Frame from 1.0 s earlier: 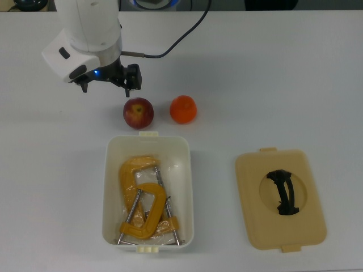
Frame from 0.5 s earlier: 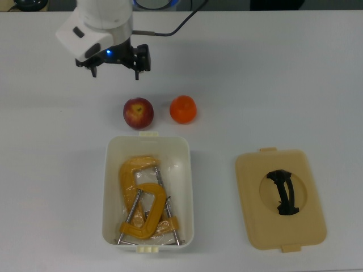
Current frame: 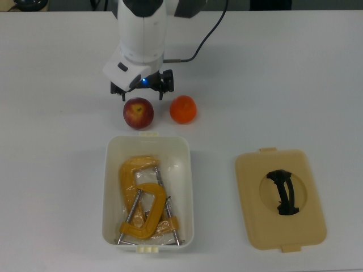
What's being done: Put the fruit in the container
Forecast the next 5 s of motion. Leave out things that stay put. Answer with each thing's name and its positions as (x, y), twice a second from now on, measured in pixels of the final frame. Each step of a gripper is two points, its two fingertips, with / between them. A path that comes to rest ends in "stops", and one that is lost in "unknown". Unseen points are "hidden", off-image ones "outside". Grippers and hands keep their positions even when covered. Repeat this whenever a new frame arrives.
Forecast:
red apple: (138, 113) (138, 113) (138, 112) (136, 120) (134, 143) (130, 174) (137, 170) stops
orange: (183, 109) (183, 109) (183, 109) (183, 109) (183, 109) (183, 109) (183, 109) (183, 109) (185, 111) (178, 120) (155, 146)
gripper: (126, 99)/(160, 98) (123, 109)/(155, 107) (123, 117)/(152, 115) (121, 113)/(155, 113) (115, 144)/(152, 146) (120, 138)/(159, 140) (161, 105)/(196, 102) (168, 108)/(199, 104) (172, 111)/(196, 107) (163, 116)/(193, 114) (137, 147)/(170, 147)

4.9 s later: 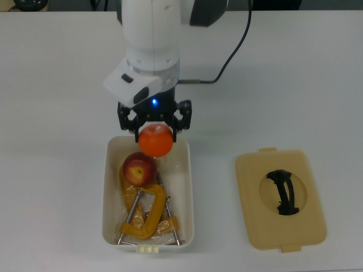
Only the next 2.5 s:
orange: (155, 141) (154, 166) (168, 169) (174, 171) stops
gripper: (140, 140)/(173, 139) (130, 155)/(168, 155) (116, 112)/(156, 114) (106, 100)/(146, 104) (108, 99)/(148, 103) (108, 99)/(148, 102)

